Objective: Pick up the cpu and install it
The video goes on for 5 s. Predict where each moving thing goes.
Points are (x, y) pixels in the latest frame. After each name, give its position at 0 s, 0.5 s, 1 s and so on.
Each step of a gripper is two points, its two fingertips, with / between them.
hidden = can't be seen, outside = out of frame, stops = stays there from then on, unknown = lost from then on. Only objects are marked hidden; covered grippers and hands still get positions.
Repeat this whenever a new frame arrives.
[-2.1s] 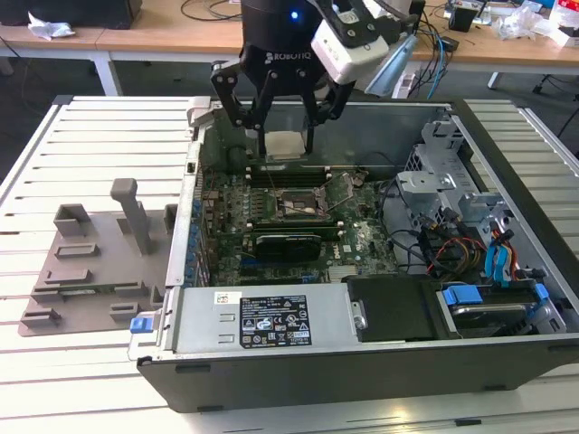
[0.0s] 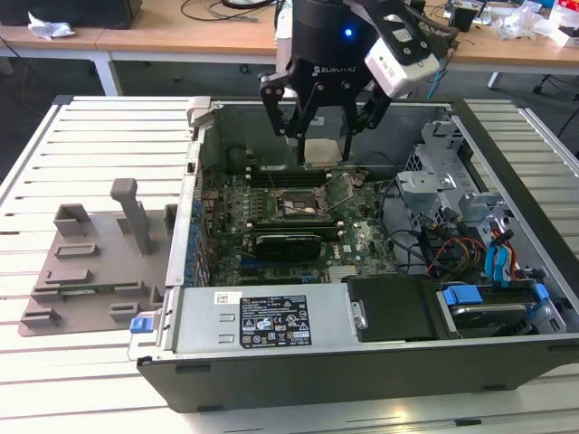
square silver CPU: (322, 152) (333, 156) (345, 160) (343, 160) (340, 162) (338, 170) (336, 178) (335, 185) (333, 192) stops
gripper: (341, 158)/(304, 162) (353, 161)/(316, 165) (360, 166)/(324, 169) (358, 164)/(323, 168) (355, 168)/(321, 172) (353, 175)/(320, 178) (351, 183)/(318, 186) (349, 190)/(317, 194) (348, 196)/(316, 199) (346, 202)/(315, 205) (343, 201)/(313, 204)

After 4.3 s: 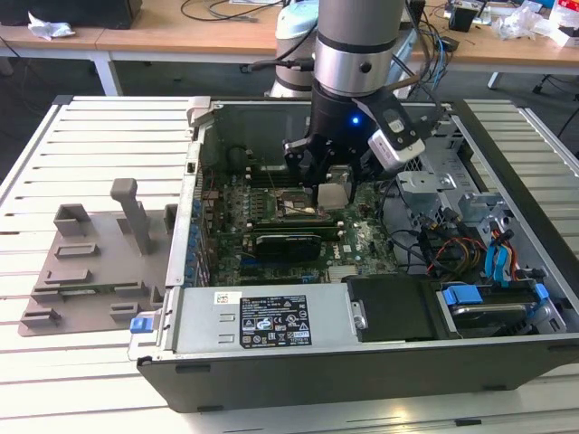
square silver CPU: (332, 195) (330, 191) (327, 187) (325, 183) (324, 182) stops
gripper: (346, 200)/(316, 203) (344, 202)/(314, 206) (341, 196)/(311, 199) (339, 189)/(310, 192) (337, 185)/(309, 188) stops

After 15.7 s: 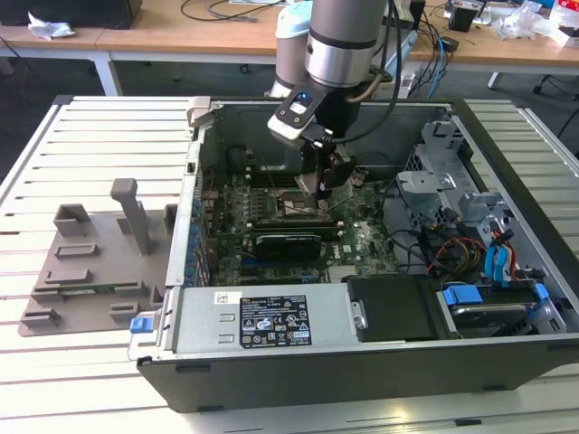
square silver CPU: (312, 183) (311, 183) (311, 183) (311, 182) (310, 182) (310, 185) (309, 190) (308, 194) (308, 197) stops
gripper: (320, 197)/(308, 179) (319, 197)/(309, 178) (318, 198)/(309, 178) (316, 198)/(310, 178) (315, 196)/(310, 176) (314, 202)/(309, 182) (313, 205)/(309, 185) (313, 208)/(308, 188) (312, 211)/(308, 191) stops

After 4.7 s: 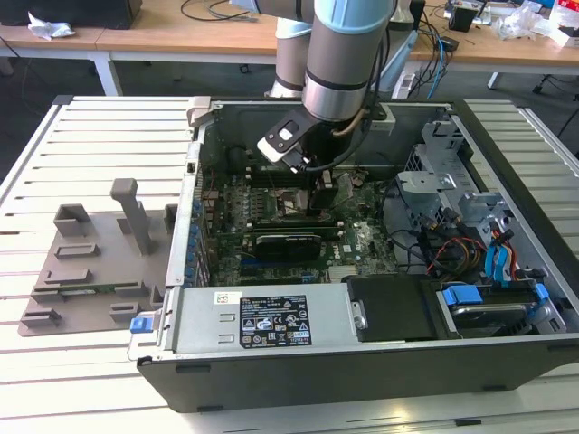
gripper: (312, 214)/(307, 194) (312, 216)/(307, 196) (311, 219)/(307, 199) (311, 221)/(306, 201) (311, 221)/(306, 201) (311, 218)/(306, 198) (308, 214)/(304, 194) (305, 210)/(301, 191) (302, 211)/(299, 192) stops

